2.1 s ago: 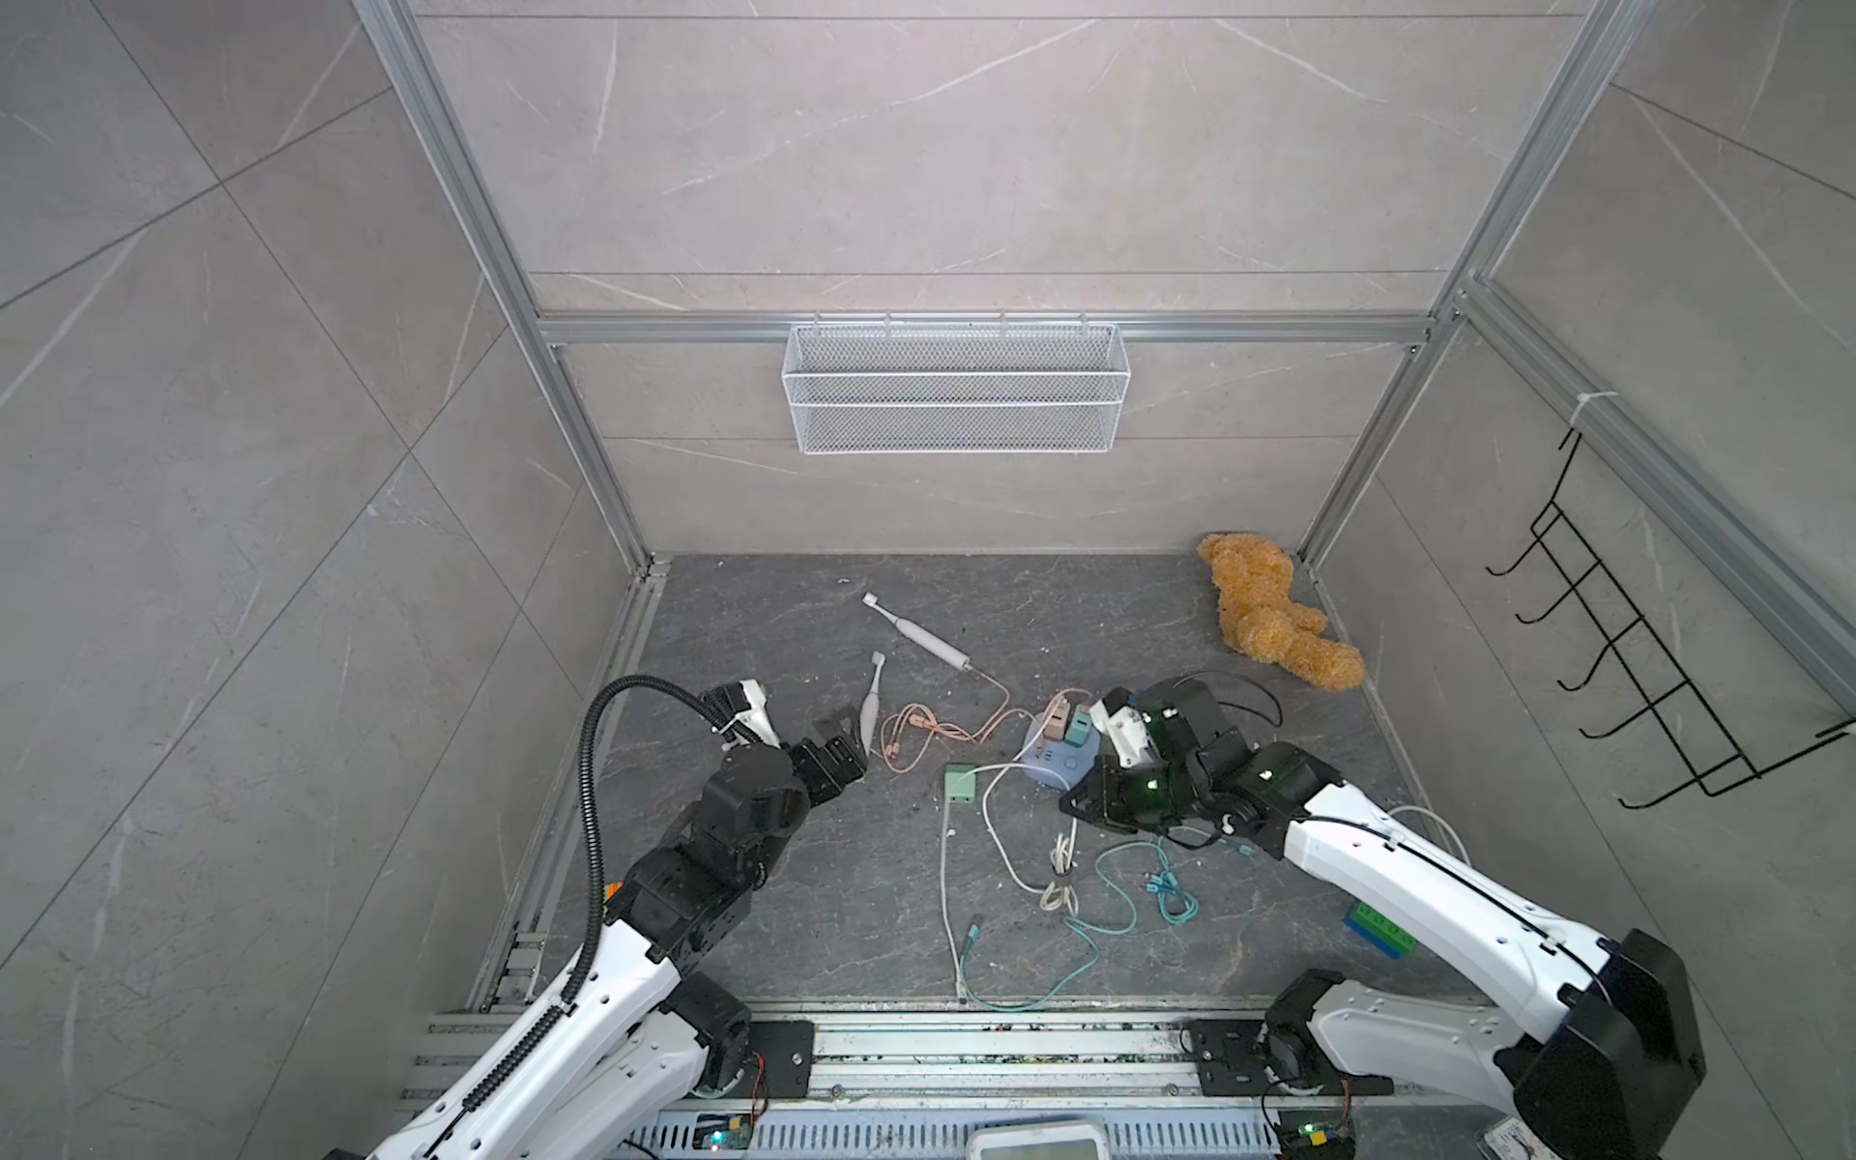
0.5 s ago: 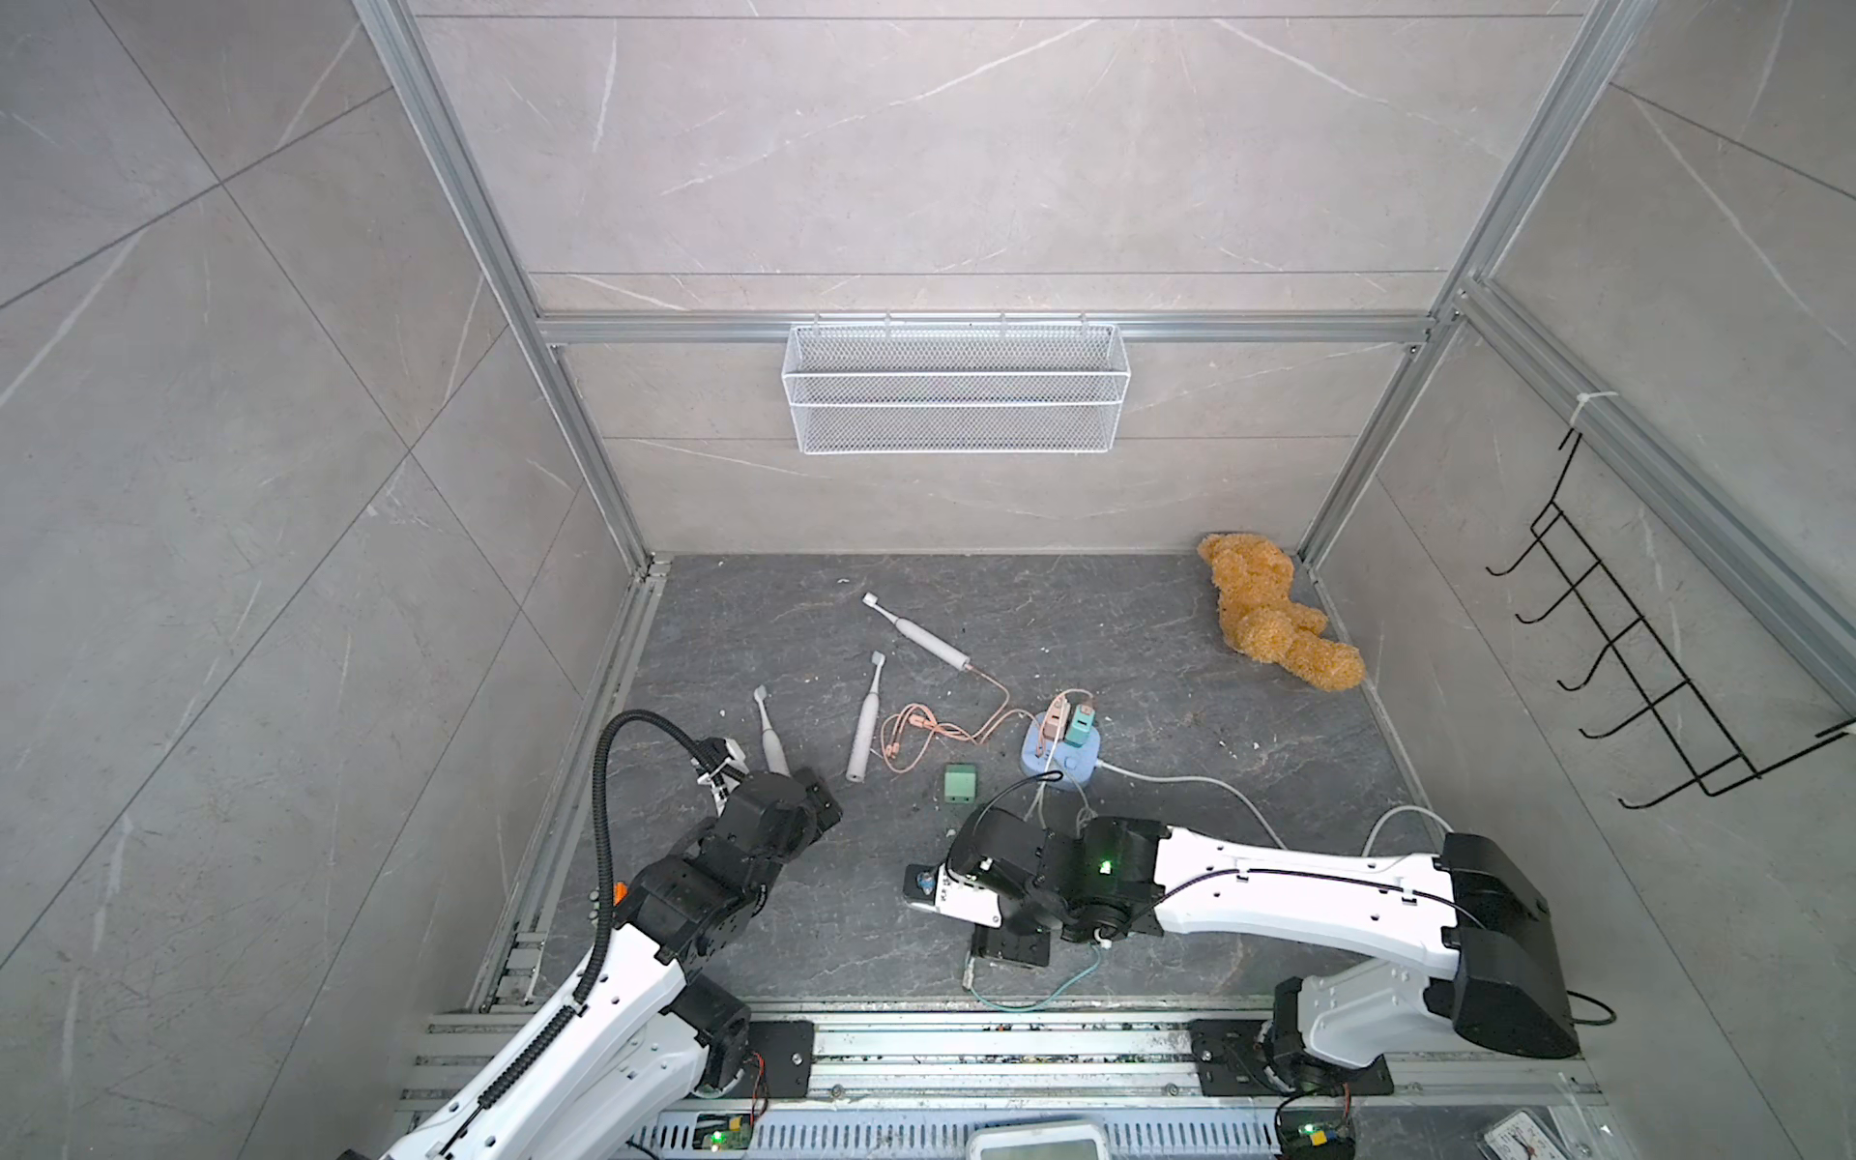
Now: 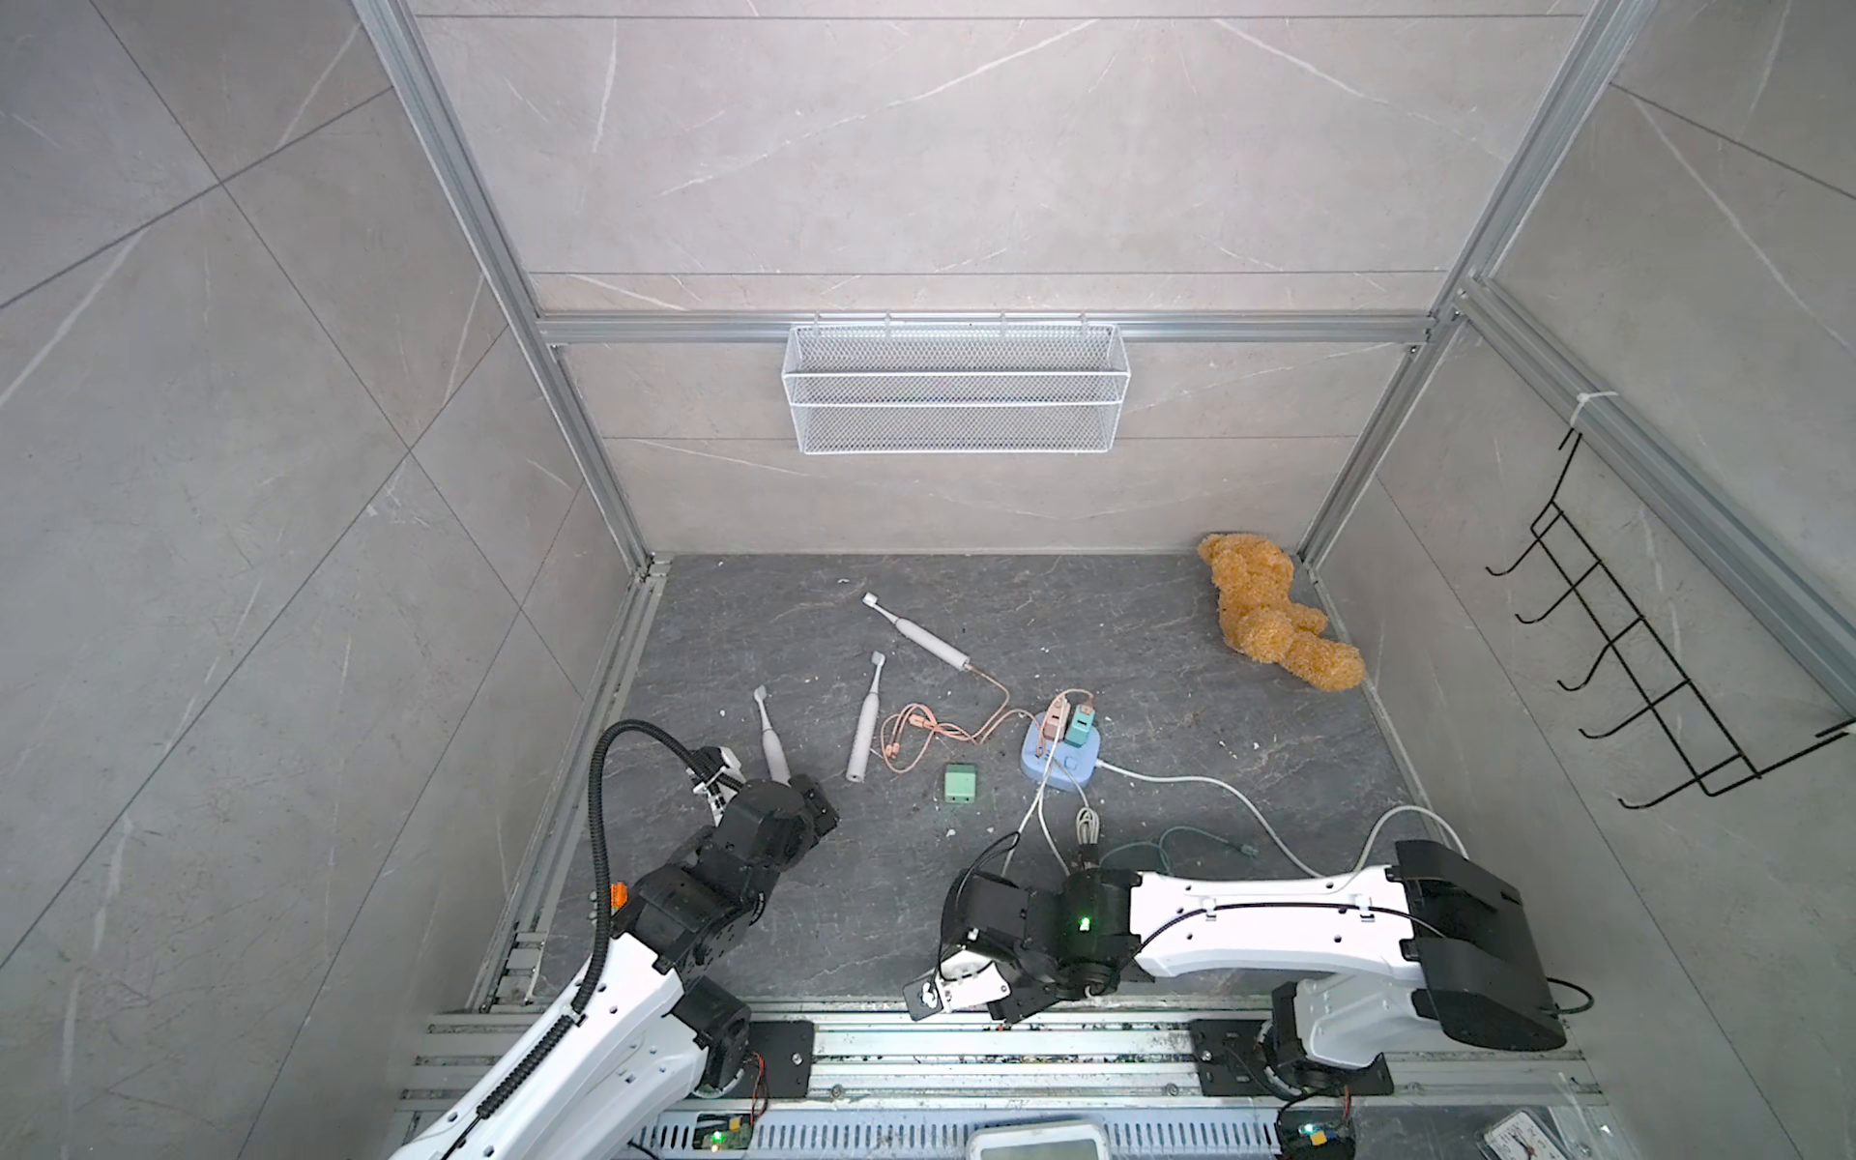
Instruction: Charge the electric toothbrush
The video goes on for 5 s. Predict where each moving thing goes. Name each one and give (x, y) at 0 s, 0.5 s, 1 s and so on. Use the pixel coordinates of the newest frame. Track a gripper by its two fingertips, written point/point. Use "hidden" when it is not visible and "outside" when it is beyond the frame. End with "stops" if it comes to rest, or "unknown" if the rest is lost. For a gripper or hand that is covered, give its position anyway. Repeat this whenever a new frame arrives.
teal charging cable: (1131, 902) (1131, 902) (1131, 902) (1131, 902) (1131, 902) (1121, 911) (1109, 922) (1096, 934) stops
robot's left gripper: (751, 828)/(814, 782) (749, 829)/(812, 783) (749, 830)/(812, 784) (750, 831)/(812, 785) (748, 831)/(810, 784) (746, 817)/(803, 768) (781, 794)/(831, 748) (814, 765)/(864, 730) (843, 740)/(889, 721) (846, 738)/(883, 729) (848, 747)/(876, 741)
robot's right gripper: (987, 990)/(972, 947) (975, 984)/(957, 949) (983, 986)/(970, 962) (982, 983)/(973, 965) (979, 973)/(976, 968) (941, 920)/(941, 913) (919, 864)/(921, 859) (921, 859)/(922, 855) (932, 865)/(934, 861) stops

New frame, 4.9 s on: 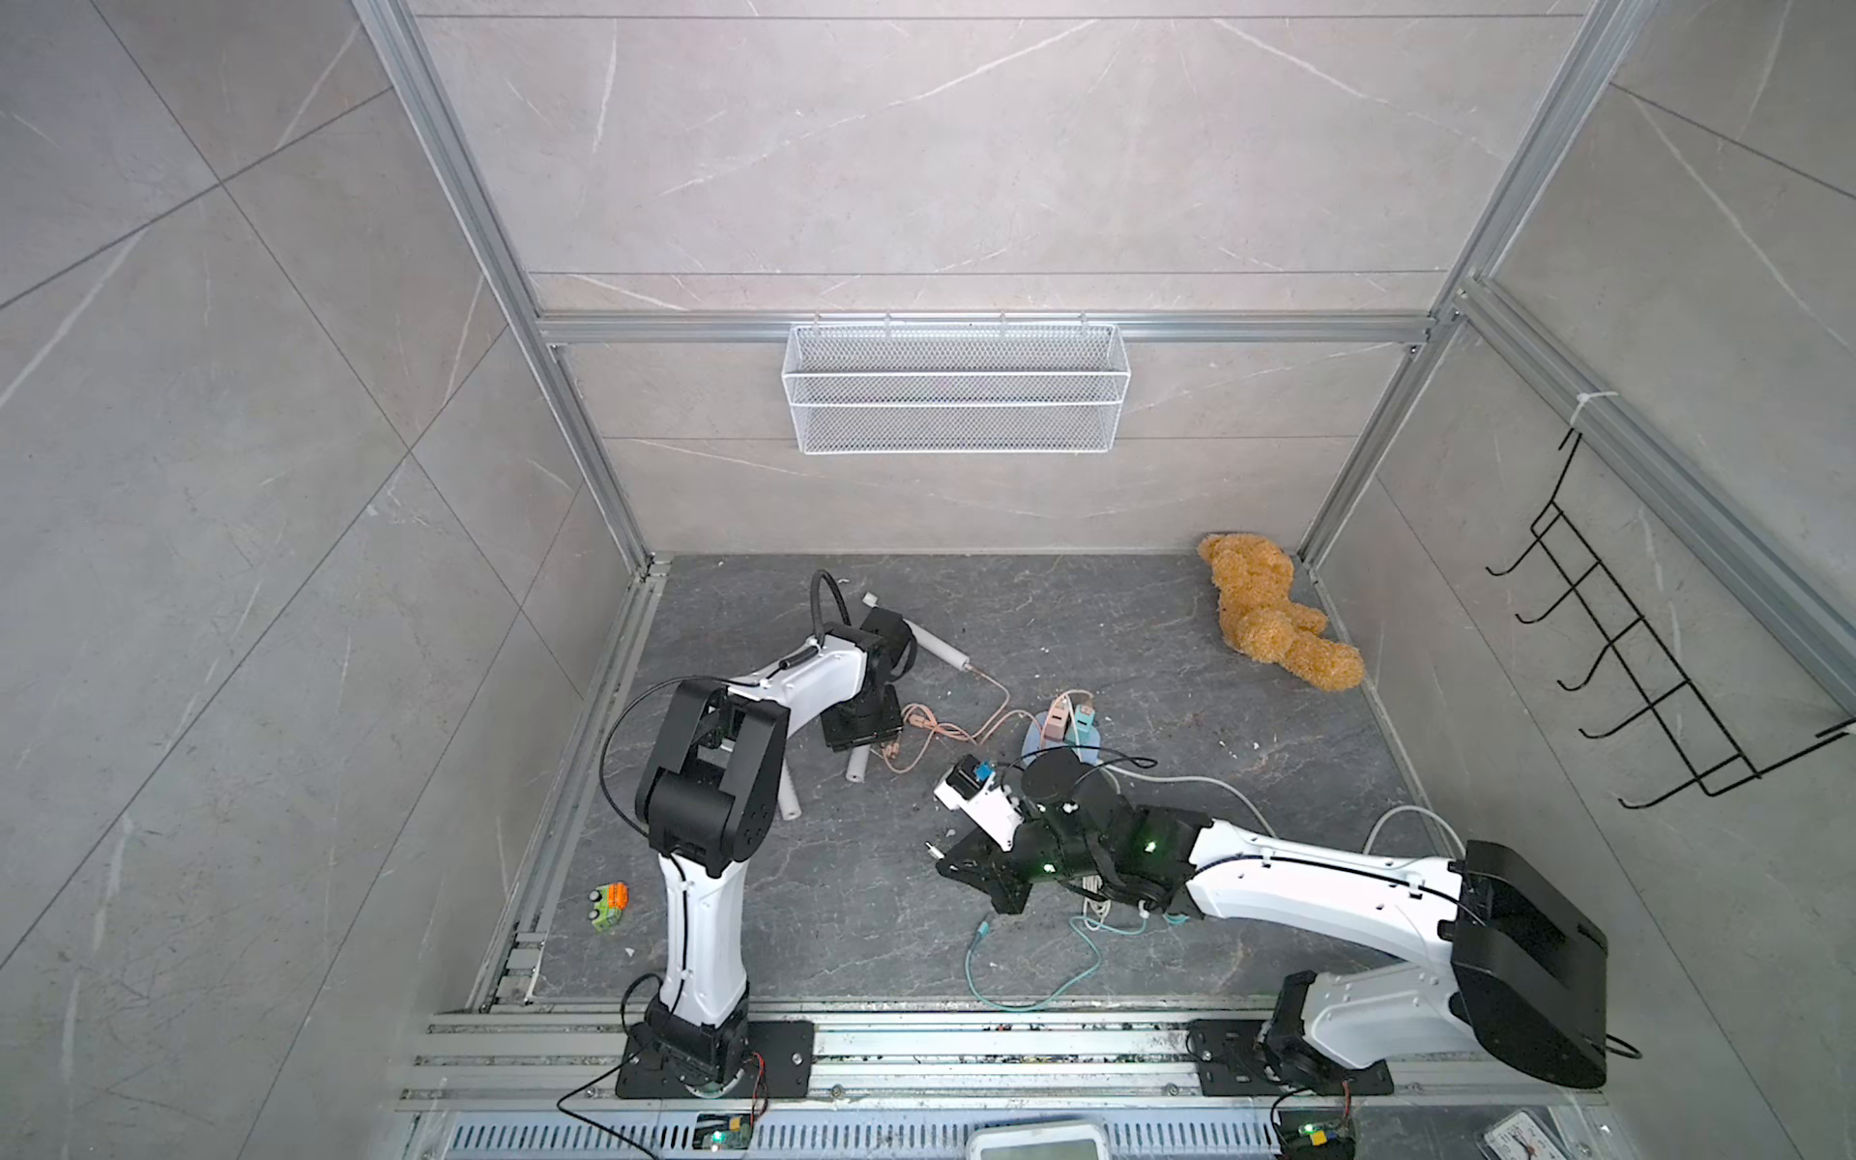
white electric toothbrush: (864, 722) (855, 738) (847, 754) (841, 757) (855, 763) (861, 766) (861, 766) (868, 763) (882, 758) stops
robot's left gripper: (848, 745)/(876, 738) (855, 750)/(874, 744) (841, 778)/(856, 772) (851, 779)/(864, 768) (871, 785)/(884, 774) (879, 789)/(892, 779) (880, 788)/(893, 777) (885, 782)/(898, 772) (901, 780)/(914, 770) stops
robot's right gripper: (939, 869)/(941, 865) (938, 868)/(940, 865) (931, 865)/(934, 863) (929, 848)/(933, 846) (917, 842)/(920, 840) (909, 843)/(913, 841) (908, 841)/(911, 839) (913, 834)/(917, 833) (930, 829)/(934, 827) stops

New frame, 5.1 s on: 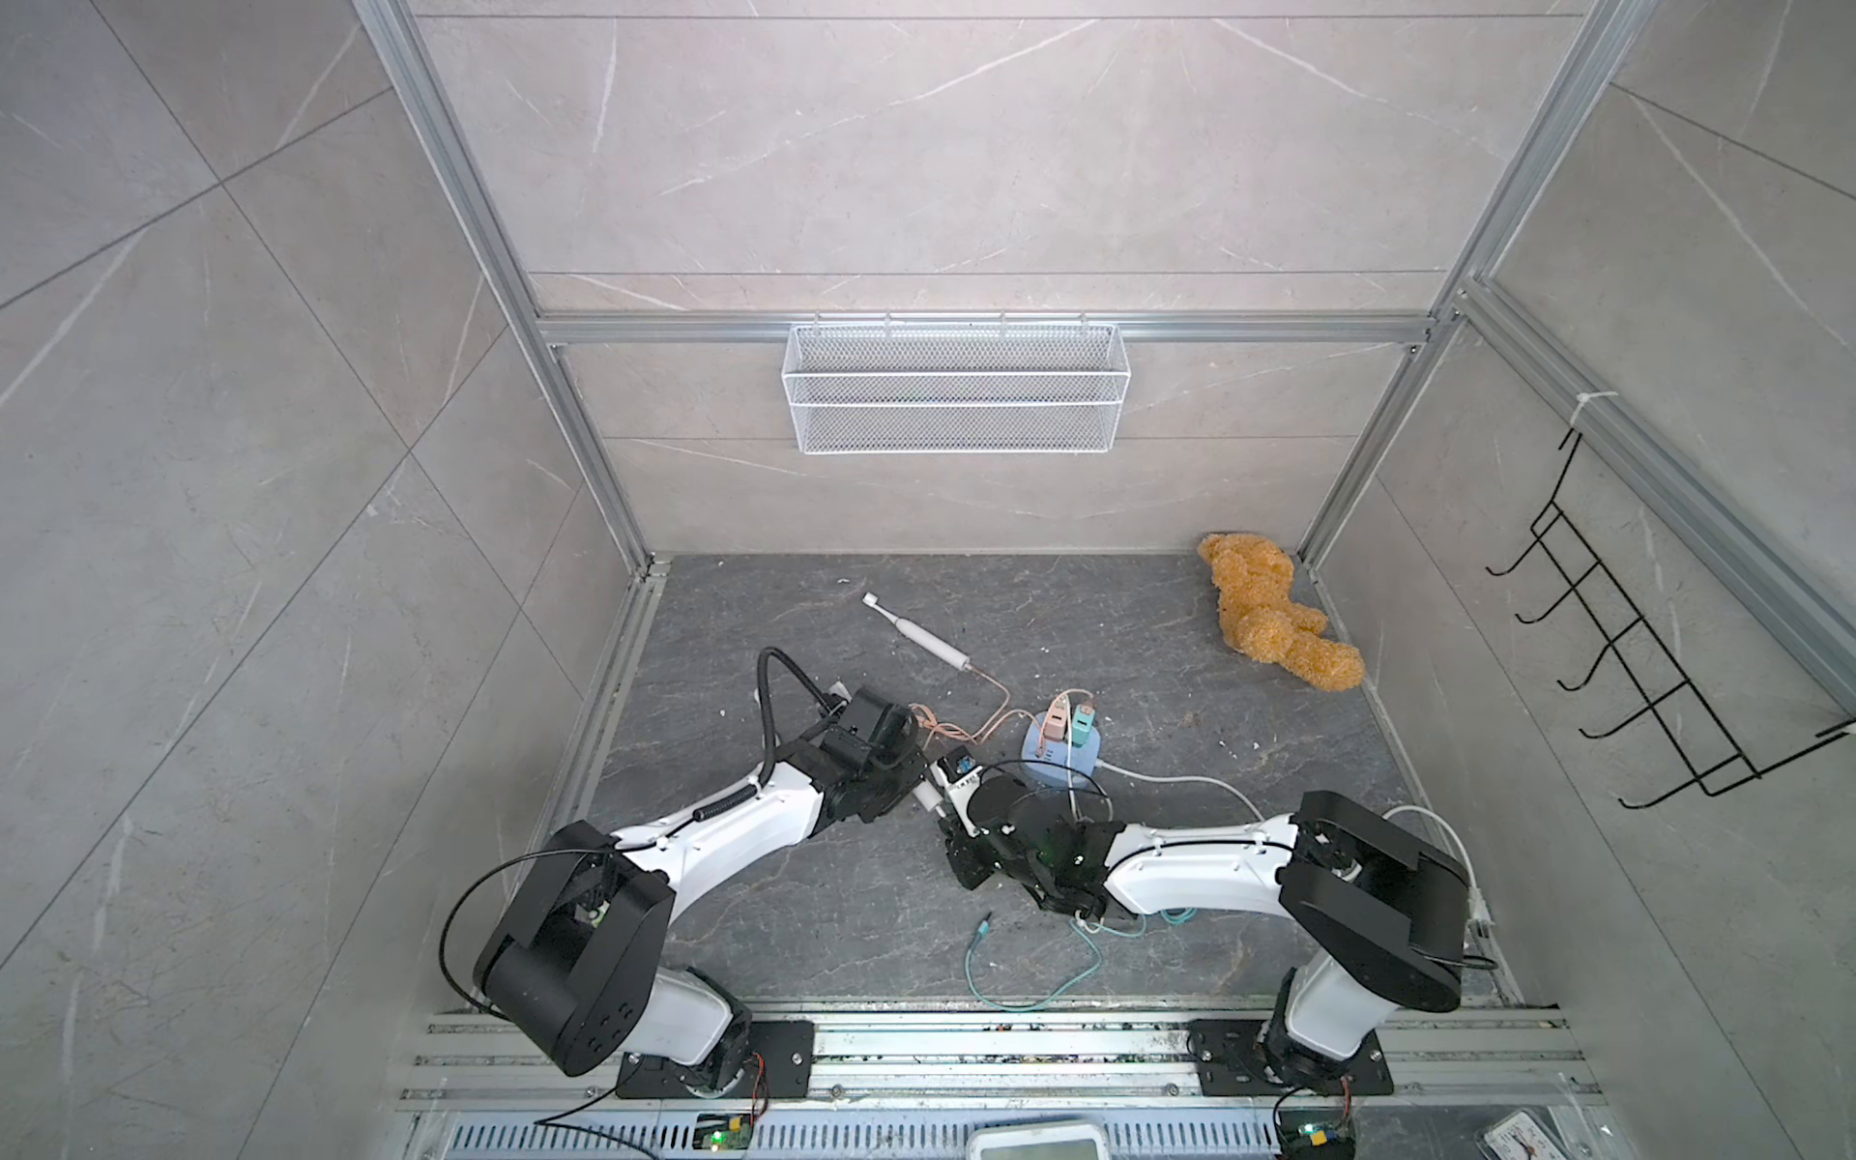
white electric toothbrush: (887, 757) (890, 750) (856, 699) (823, 633) (806, 625) (829, 644) stops
white charging cable: (1064, 858) (1064, 856) (1054, 845) (1031, 822) (1007, 804) stops
robot's left gripper: (911, 780)/(922, 769) (910, 773)/(921, 762) (872, 735)/(884, 724) (828, 649)/(838, 639) (822, 642)/(832, 633) (831, 664)/(851, 646) (807, 670)/(855, 624) (795, 769)/(847, 718) (788, 781)/(841, 729) (789, 786)/(842, 735) (795, 800)/(847, 748)
robot's right gripper: (941, 822)/(944, 819) (942, 815)/(946, 812) (944, 792)/(978, 768) (992, 785)/(1046, 753) (1017, 785)/(1075, 758) (1019, 827)/(1073, 800) (1002, 855)/(1056, 838) (936, 916)/(987, 907) (944, 946)/(985, 944) (941, 946)/(970, 946) (955, 942)/(958, 942)

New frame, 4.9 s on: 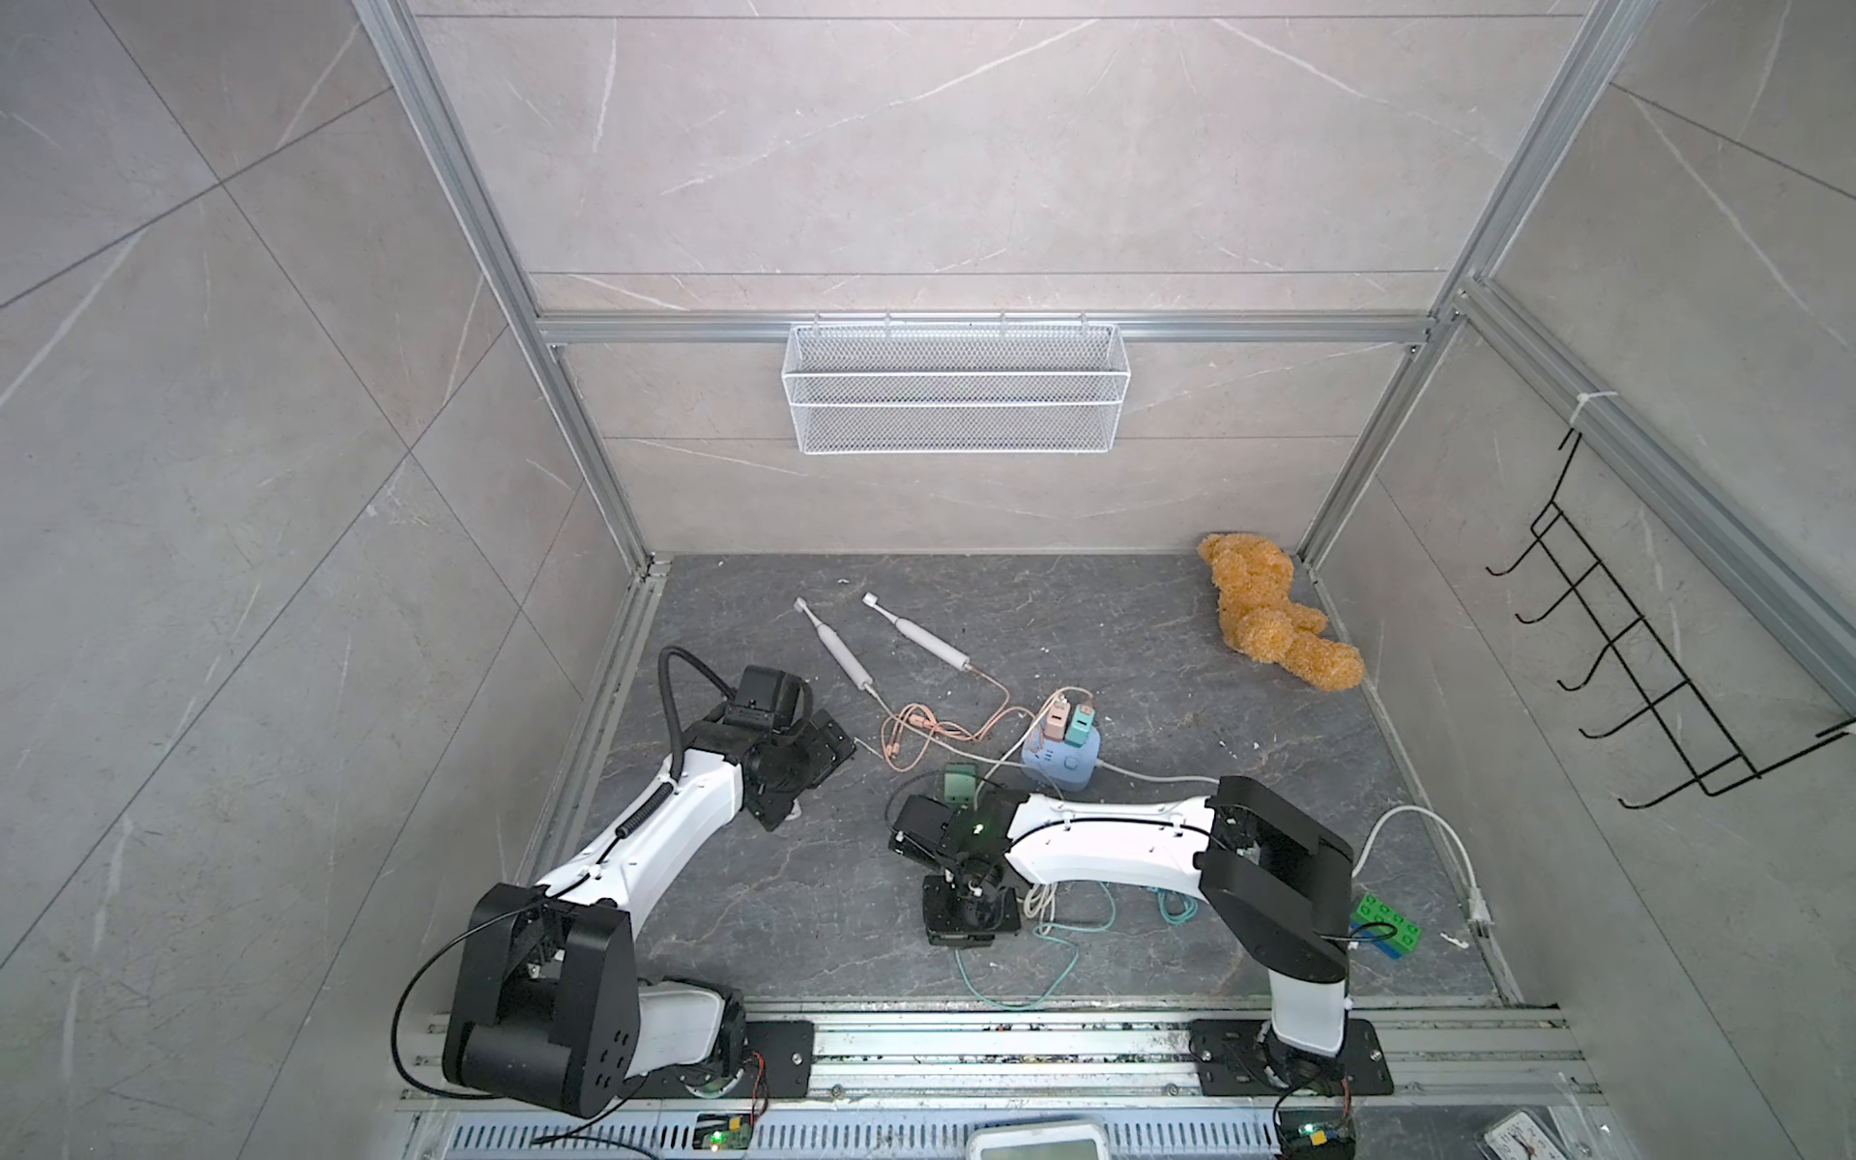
green charger cube: (960, 783) (960, 783) (960, 783) (960, 783) (960, 784) (953, 797) (926, 818) hidden hidden (868, 844) (870, 847)
teal charging cable: (1085, 928) (1085, 920) (1088, 913) (1106, 906) (1122, 902) stops
robot's left gripper: (794, 799)/(847, 747) (815, 812)/(864, 761) (873, 802)/(923, 759) (932, 790)/(976, 760) (945, 791)/(985, 771) (942, 801)/(974, 789) (909, 832)/(938, 820) (876, 836)/(905, 821) (860, 843)/(887, 824) stops
robot's right gripper: (954, 944)/(959, 944) (955, 927)/(958, 926) (955, 955)/(957, 952) (987, 942)/(988, 939) (1006, 942)/(1007, 940) (1003, 947)/(1004, 945) (993, 975)/(995, 973) (963, 943)/(965, 941) (973, 957)/(982, 946) (970, 942)/(985, 924) (965, 940)/(984, 920)

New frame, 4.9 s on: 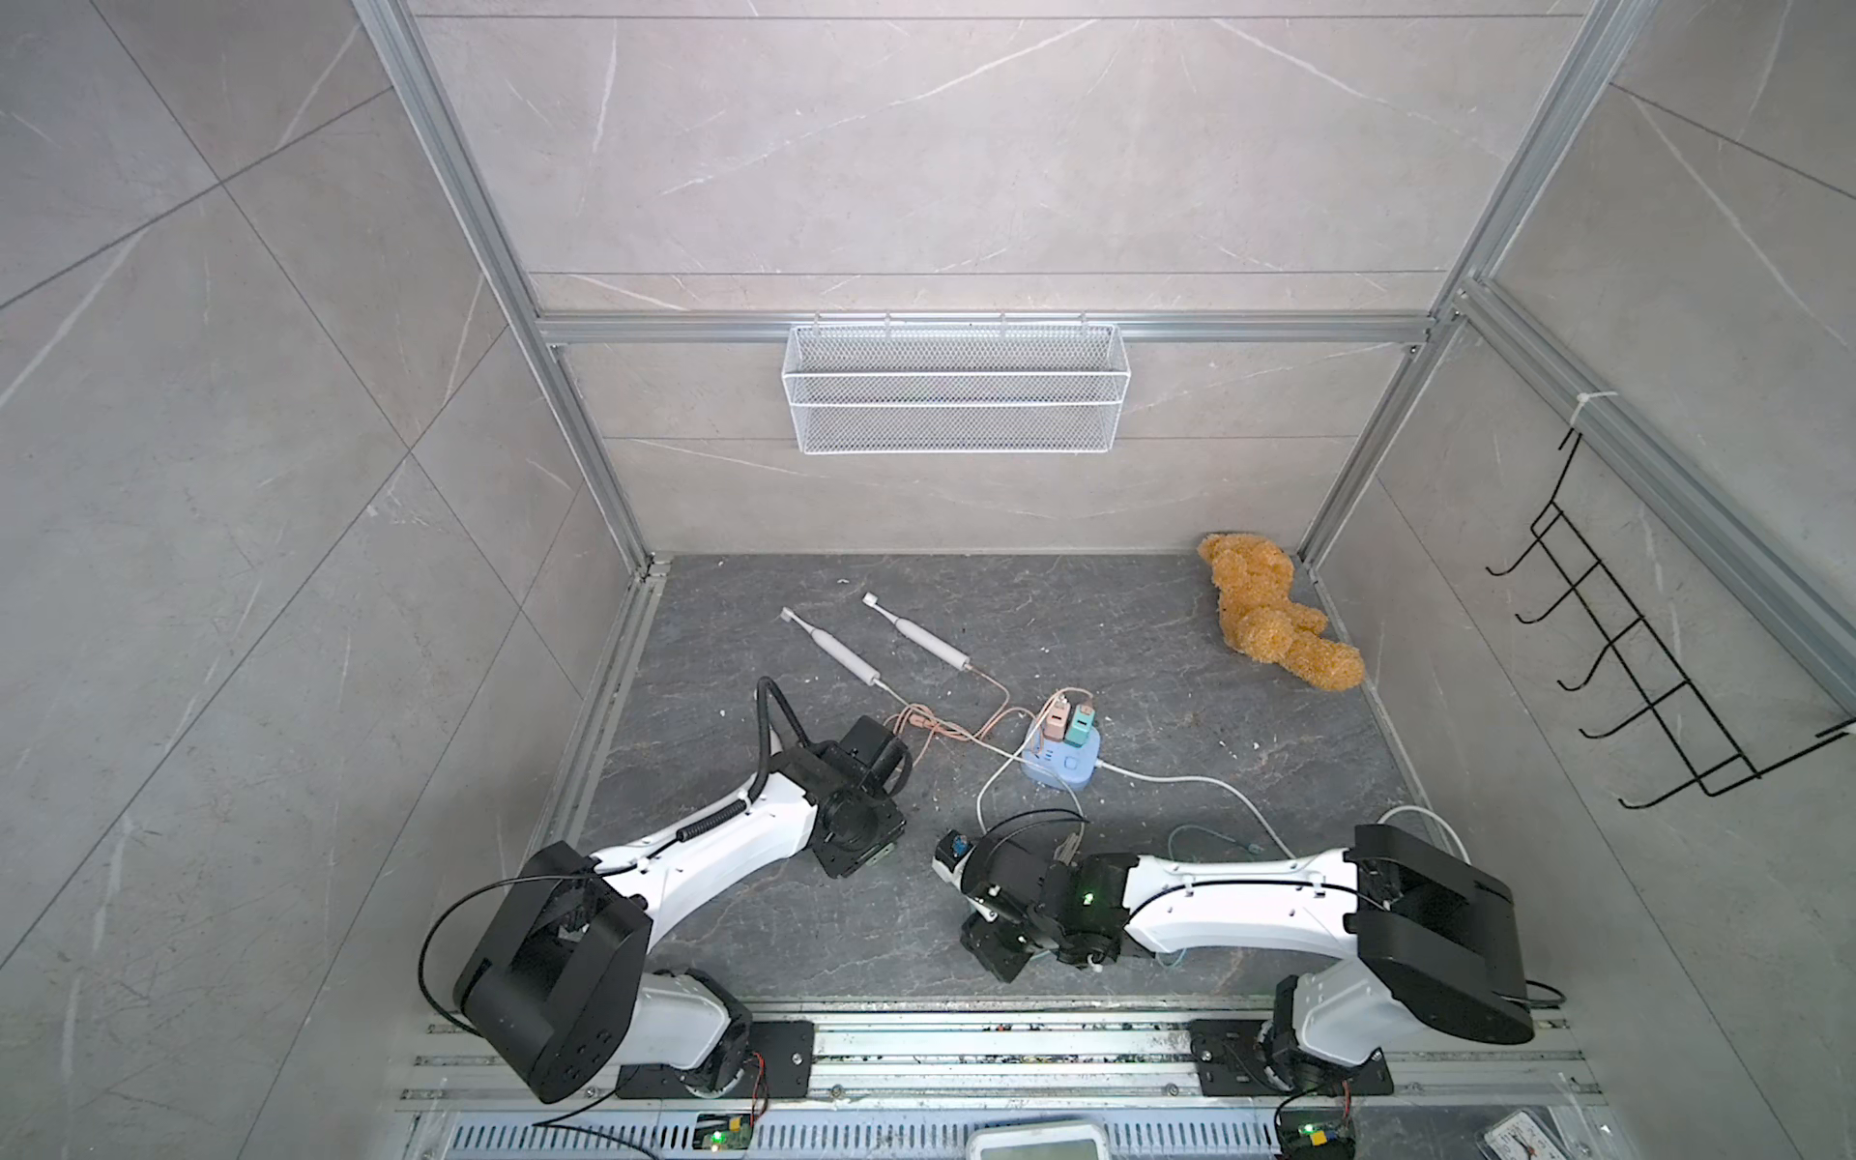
robot's left gripper: (860, 852)/(886, 831) (856, 858)/(882, 838) (854, 861)/(880, 840) (855, 867)/(880, 844) (856, 882)/(880, 858) (857, 890)/(881, 867) (868, 892)/(892, 869) (845, 898)/(889, 857) (860, 892)/(893, 853) stops
robot's right gripper: (965, 944)/(983, 923) (972, 915)/(987, 902) (975, 902)/(979, 900) (961, 939)/(963, 936) (940, 958)/(942, 954) (941, 953)/(943, 949) (938, 937)/(941, 933) (942, 942)/(945, 939) (941, 942)/(944, 939) (934, 926)/(937, 923) (931, 911)/(934, 907)

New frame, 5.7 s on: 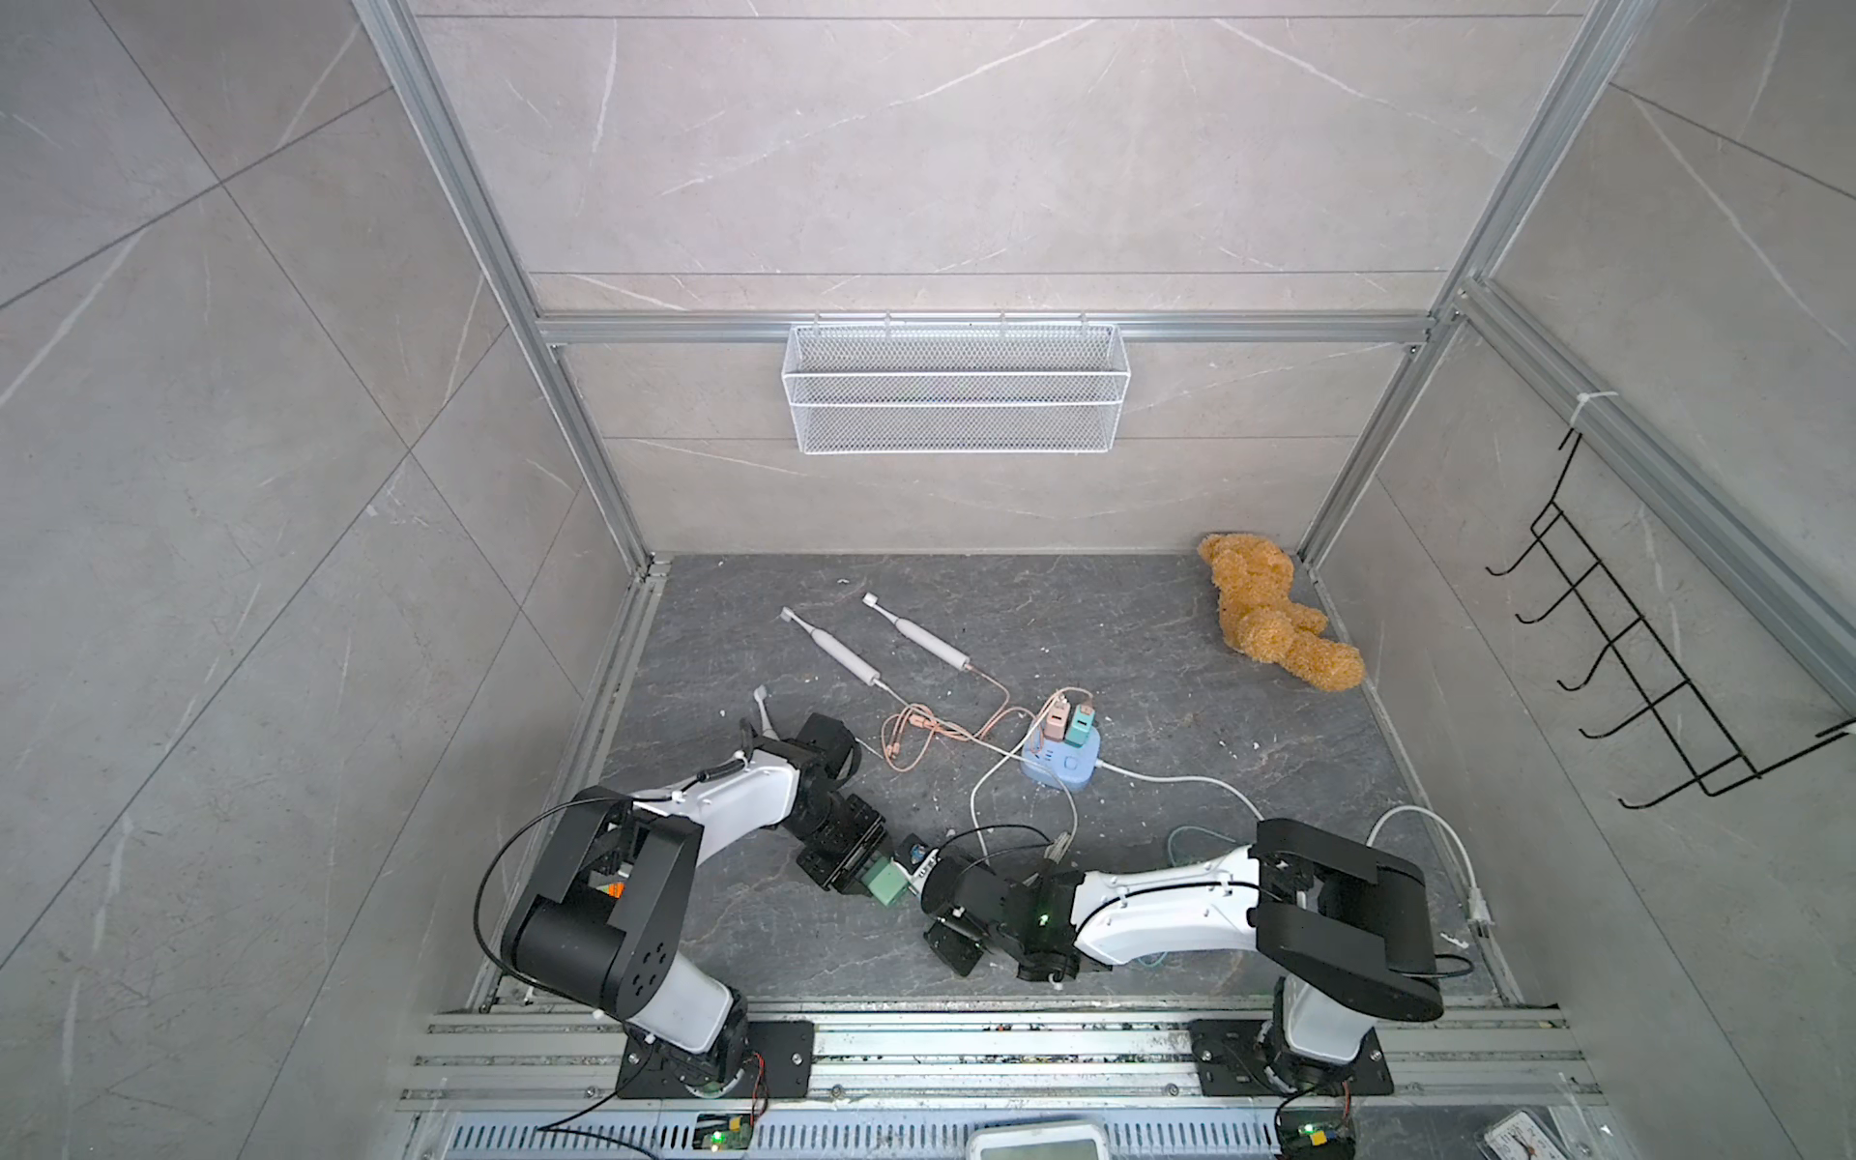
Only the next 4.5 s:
green charger cube: (885, 882) (885, 884) (885, 887) (888, 878) (894, 868) (898, 859) (906, 835) (916, 812) (922, 797) (927, 795)
teal charging cable: (1119, 908) (1121, 908) (1122, 908) (1126, 904) (1133, 897) (1140, 890) (1136, 882) (1107, 891) (1084, 895) (1082, 893)
robot's left gripper: (874, 891)/(895, 865) (873, 893)/(894, 867) (874, 894)/(895, 868) (879, 890)/(900, 864) (888, 877)/(908, 850) (896, 872)/(916, 845) (900, 848)/(916, 818) (908, 811)/(917, 780) stops
robot's right gripper: (930, 912)/(933, 909) (929, 916)/(932, 912) (923, 914)/(926, 910) (928, 906)/(930, 902) (932, 892)/(935, 888) (939, 884)/(941, 880) (928, 857)/(959, 824) (931, 822)/(971, 797) (912, 818)/(936, 803) (920, 810)/(930, 804)

